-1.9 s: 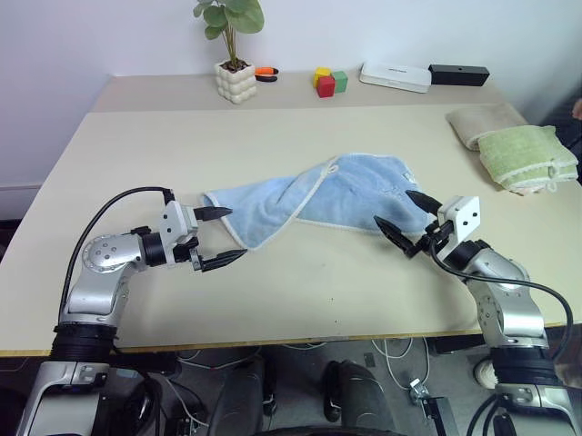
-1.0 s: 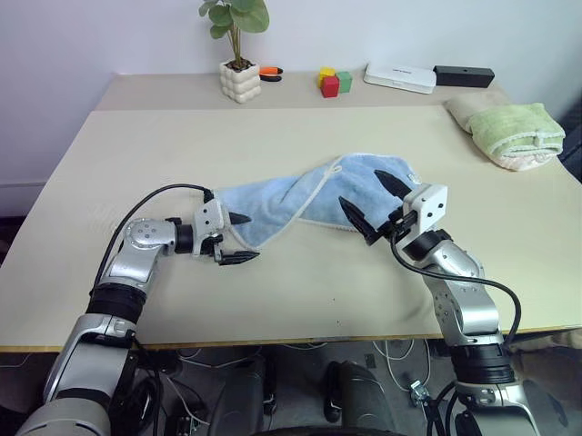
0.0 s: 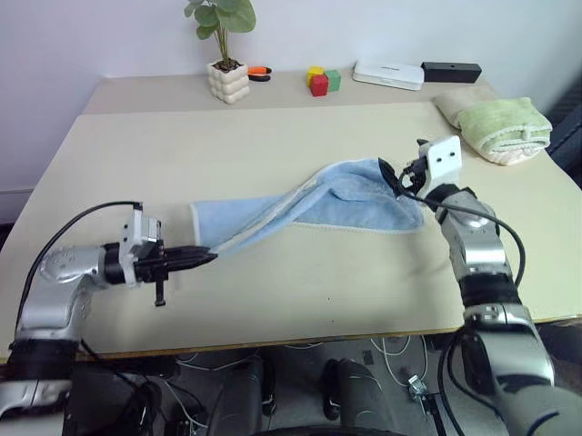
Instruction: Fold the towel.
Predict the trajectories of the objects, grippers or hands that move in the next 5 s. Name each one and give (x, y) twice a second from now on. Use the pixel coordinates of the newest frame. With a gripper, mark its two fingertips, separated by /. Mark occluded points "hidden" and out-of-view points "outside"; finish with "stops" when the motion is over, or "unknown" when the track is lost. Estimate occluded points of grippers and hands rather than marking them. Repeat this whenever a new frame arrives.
light blue towel: (316, 207) (304, 221) (304, 225) (311, 229) (318, 233) (318, 233) (318, 233) (304, 171) (287, 94) (292, 148) (296, 202)
left gripper: (211, 250)/(217, 255) (200, 282)/(208, 287) (204, 271)/(211, 276) (208, 266)/(214, 271) (210, 264)/(216, 270) (212, 261)/(219, 267) (216, 263)/(222, 268) (188, 162)/(193, 167) (153, 36)/(156, 40) (172, 121)/(177, 125) (174, 207)/(181, 212)
right gripper: (378, 158)/(417, 140) (372, 176)/(403, 161) (383, 198)/(395, 193) (396, 207)/(412, 194) (410, 212)/(434, 186) (378, 196)/(405, 179) (376, 192)/(387, 186) (393, 124)/(399, 120) (413, 39)/(418, 35) (402, 125)/(407, 120) (404, 201)/(409, 195)

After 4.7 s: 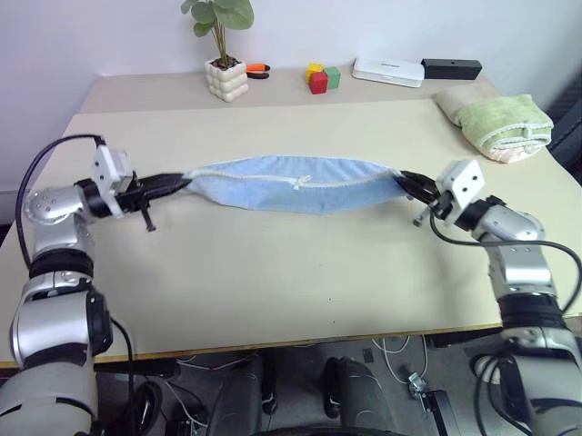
light blue towel: (296, 183) (296, 214) stops
left gripper: (185, 175)/(192, 180) (166, 228)/(174, 233) (162, 211)/(169, 215) (170, 190)/(178, 193) (178, 196)/(185, 199) (171, 193)/(180, 197) (166, 170)/(176, 174) (200, 170)/(203, 171) (203, 181)/(212, 189) (190, 170)/(209, 189) (213, 181)/(228, 211)
right gripper: (394, 176)/(400, 171) (410, 218)/(416, 212) (421, 198)/(427, 193) (409, 185)/(416, 181) (399, 187)/(405, 183) (401, 178)/(412, 170) (398, 157)/(412, 148) (375, 176)/(380, 173) (384, 196)/(388, 197) (400, 200)/(404, 208) (413, 227)/(420, 241)

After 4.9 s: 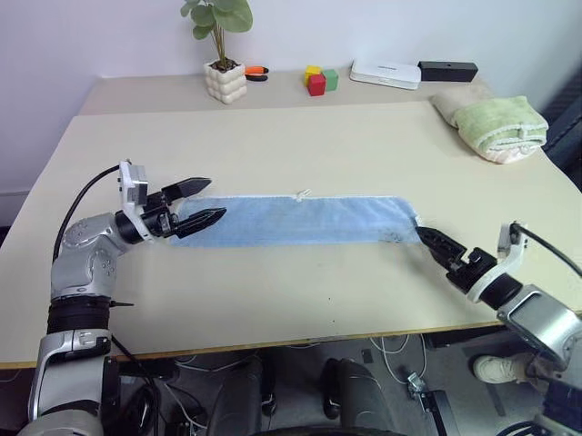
light blue towel: (296, 219) (296, 219) (292, 218) (297, 217) (317, 222) (290, 221) (281, 221) stops
left gripper: (212, 181)/(226, 210) (217, 182)/(232, 216) (214, 180)/(231, 214) (212, 177)/(229, 212) (211, 173)/(228, 206) (210, 172)/(229, 208) (207, 173)/(226, 210) (206, 175)/(226, 210) (202, 180)/(224, 211) (198, 184)/(222, 213) (201, 212)/(209, 209)
right gripper: (416, 227)/(421, 239) (404, 225)/(416, 247) (399, 215)/(405, 233) (409, 217)/(415, 230) (426, 211)/(428, 219) (341, 221)/(346, 219) (302, 236)/(313, 218) (290, 246)/(309, 213) (295, 233)/(310, 211) (300, 220)/(312, 209) (302, 203)/(329, 177)

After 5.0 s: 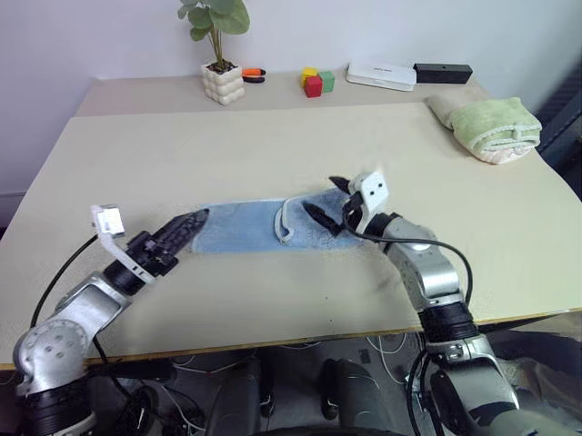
light blue towel: (279, 223) (279, 223) (281, 223) (290, 220) (311, 213) (333, 218) (331, 220) stops
left gripper: (201, 212)/(209, 209) (198, 244)/(193, 265) (204, 223)/(199, 242) (220, 218)/(219, 227) (268, 192)/(267, 199) (345, 213)/(349, 217) (351, 223)/(369, 239) (339, 182)/(355, 198) (294, 138)/(298, 139) (309, 169)/(313, 170) (292, 182)/(300, 184)
right gripper: (302, 203)/(329, 177) (311, 185)/(339, 159) (310, 187)/(339, 161) (323, 191)/(352, 166) (371, 210)/(396, 185) (391, 216)/(418, 187) (397, 210)/(430, 181) (385, 184)/(411, 162) (345, 157)/(350, 154) (338, 186)/(343, 183) (354, 192)/(363, 192)

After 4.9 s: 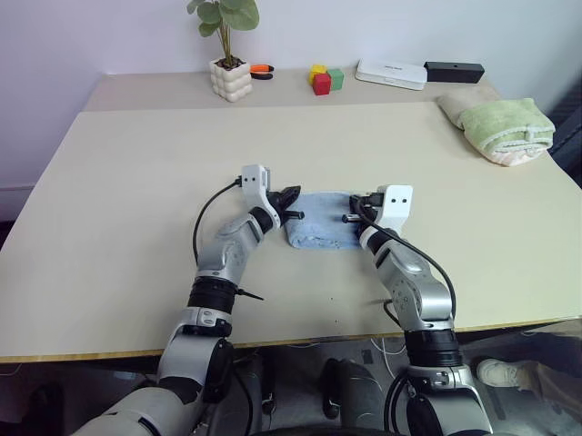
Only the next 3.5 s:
light blue towel: (327, 220) (325, 220) (323, 220) (335, 197) (454, 206) (499, 213) (501, 217) (503, 219)
left gripper: (298, 186)/(301, 188) (269, 163)/(295, 166) (255, 158)/(277, 171) (250, 162)/(270, 177) (286, 166)/(299, 188) (299, 173)/(307, 198) stops
right gripper: (350, 197)/(355, 195) (368, 170)/(397, 177) (336, 213)/(350, 221) (352, 192)/(356, 197) (468, 204)/(471, 207) (505, 212)/(509, 218) (533, 203)/(526, 221) (578, 184)/(564, 198)

